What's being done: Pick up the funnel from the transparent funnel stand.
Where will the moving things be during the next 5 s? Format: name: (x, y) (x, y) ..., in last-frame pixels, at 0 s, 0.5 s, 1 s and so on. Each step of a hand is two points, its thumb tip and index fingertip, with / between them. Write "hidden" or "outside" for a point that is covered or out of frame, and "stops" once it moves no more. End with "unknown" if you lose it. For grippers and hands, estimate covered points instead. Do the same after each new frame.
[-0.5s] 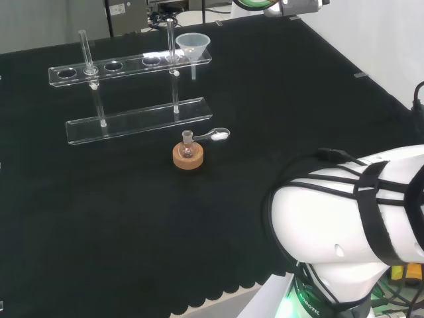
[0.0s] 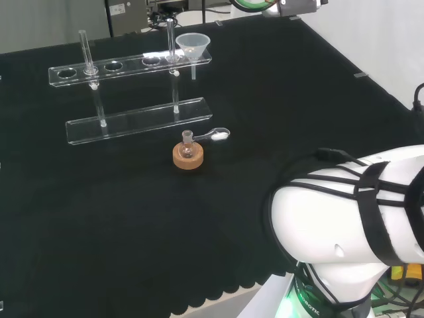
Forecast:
robot hand: outside outside outside outside outside outside (172, 34)/(158, 15) (174, 44)/(168, 19) (179, 52)/(177, 23) (183, 57)/(183, 27) (186, 60)/(188, 32)

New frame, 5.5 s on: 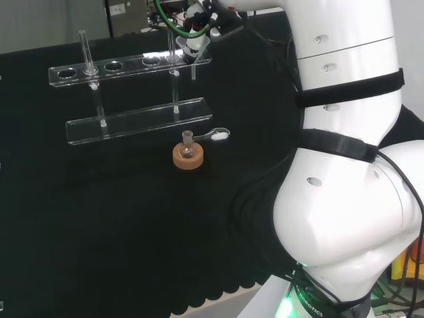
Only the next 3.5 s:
translucent plastic funnel: (193, 48) (193, 48) (193, 47) (194, 40) (194, 34) (196, 27) (200, 20) (204, 13)
robot hand: (187, 62)/(190, 35) (187, 61)/(190, 37) (189, 59)/(190, 34) (190, 53)/(191, 28) (191, 47)/(192, 22) (193, 41)/(195, 16) (196, 33)/(198, 10) (199, 26)/(201, 4)

